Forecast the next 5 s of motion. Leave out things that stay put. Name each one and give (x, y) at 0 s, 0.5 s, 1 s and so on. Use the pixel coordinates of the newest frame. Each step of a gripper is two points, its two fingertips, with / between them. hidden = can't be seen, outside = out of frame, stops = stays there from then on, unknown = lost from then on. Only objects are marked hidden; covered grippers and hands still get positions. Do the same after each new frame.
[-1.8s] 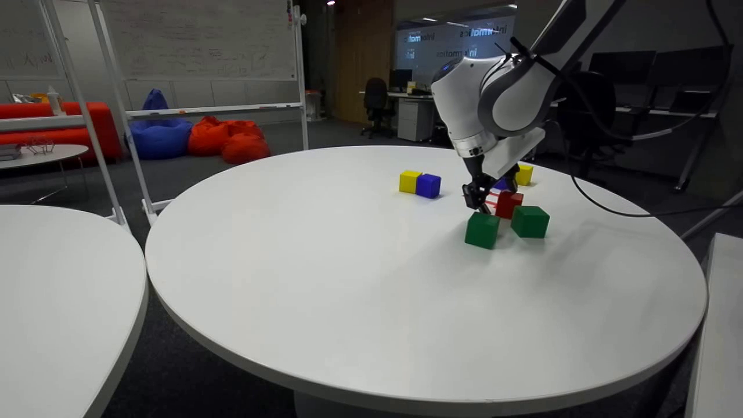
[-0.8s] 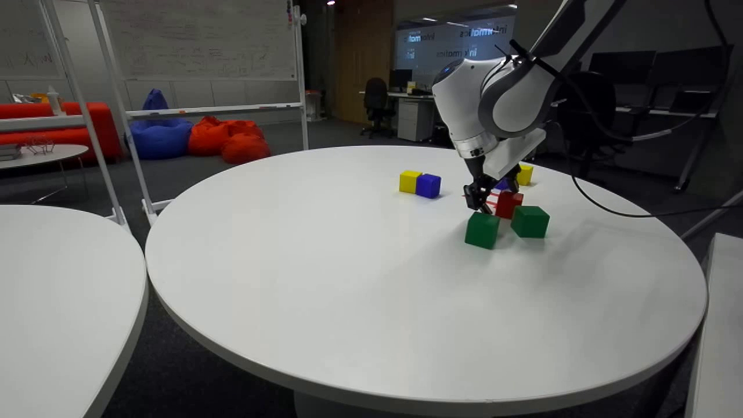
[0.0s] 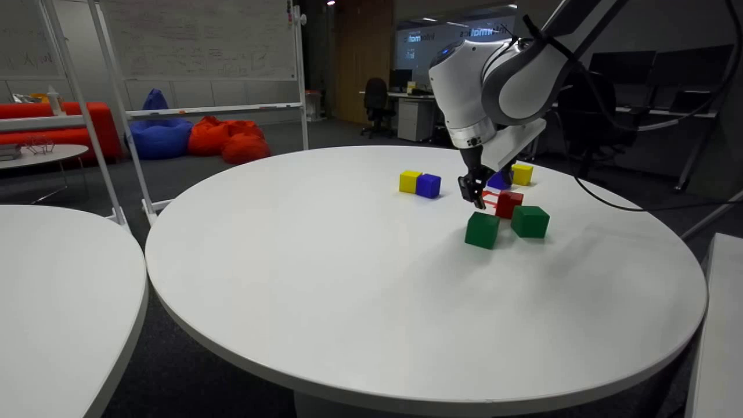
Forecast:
gripper: (507, 184)/(483, 207) (510, 178)/(486, 202) (508, 180)/(485, 204) (498, 186)/(480, 211) (496, 187)/(479, 211) (496, 187)/(479, 212) (498, 186)/(481, 211) (510, 187)/(493, 212) (510, 187)/(493, 212) (509, 187)/(492, 212) (518, 186)/(500, 210)

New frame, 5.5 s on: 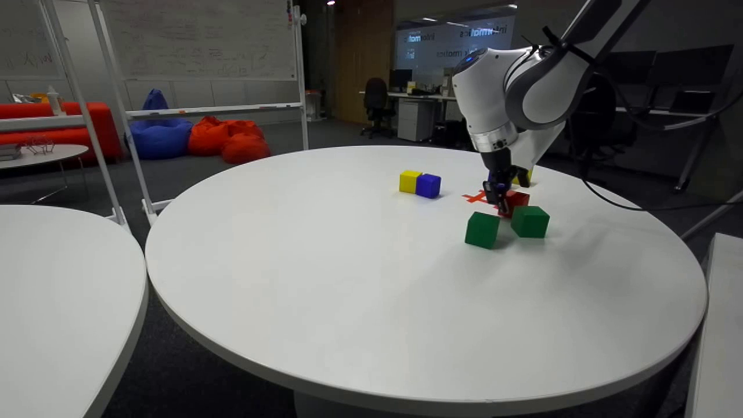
red cube: (513, 204) (514, 204) (515, 204) (520, 203) (523, 203) (524, 203) (524, 203) (525, 202) stops

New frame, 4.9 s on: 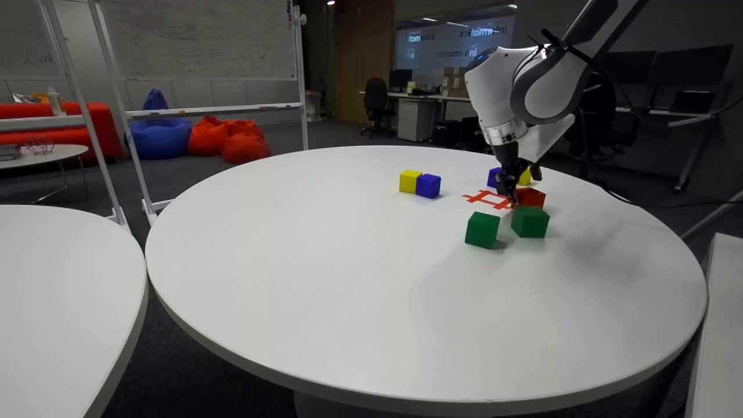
gripper: (536, 180)/(516, 202) (535, 178)/(514, 201) (545, 178)/(524, 200) (559, 183)/(537, 206) (560, 184)/(539, 206) (558, 185)/(537, 208) (563, 188)/(542, 211) (567, 191)/(547, 214) (568, 191)/(547, 214) (567, 191)/(546, 215) (572, 195)/(552, 218)

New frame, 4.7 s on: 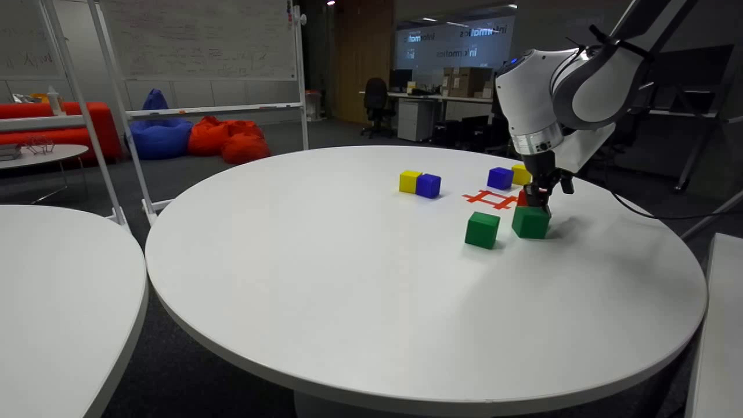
gripper: (567, 193)/(547, 217) (578, 194)/(558, 218) (583, 190)/(564, 214) (582, 191)/(563, 215) (589, 188)/(568, 211) (596, 187)/(574, 209) (598, 184)/(575, 206) (603, 181)/(579, 203) (599, 182)/(575, 203) (587, 178)/(564, 198) (574, 171)/(551, 190)

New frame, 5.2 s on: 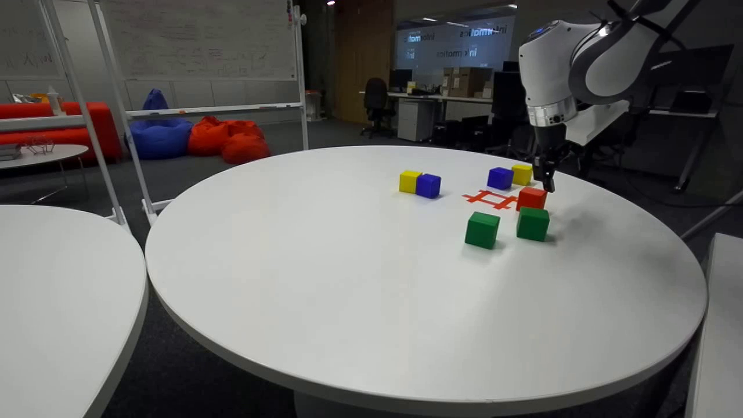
gripper: (573, 170)/(550, 190) (573, 171)/(551, 191) (588, 179)/(565, 200) (596, 187)/(573, 208) (594, 187)/(572, 208) (585, 188)/(564, 210) (583, 190)/(563, 213) (580, 190)/(560, 212) (564, 186)/(545, 208) stops

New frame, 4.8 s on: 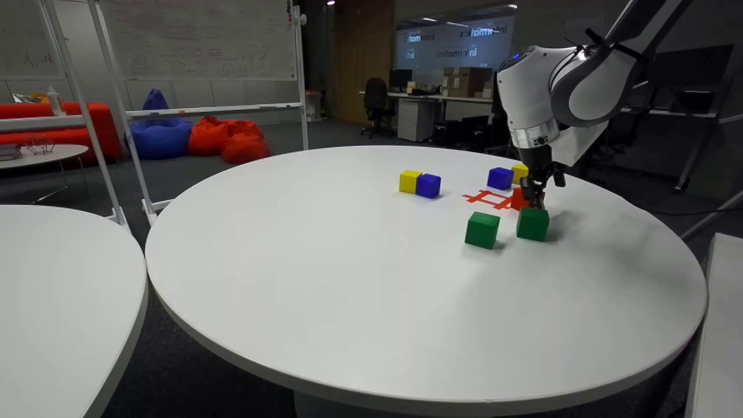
red cube: (525, 199) (525, 199) (525, 199) (524, 199) (521, 198) (516, 196) (508, 194) stops
gripper: (559, 186)/(540, 208) (564, 183)/(544, 205) (567, 182)/(546, 204) (565, 182)/(545, 204) (560, 179)/(539, 200) (553, 175)/(533, 196) (541, 166)/(520, 186) (540, 166)/(520, 186) (540, 166)/(520, 186) (540, 166)/(520, 186) (553, 174)/(532, 194)

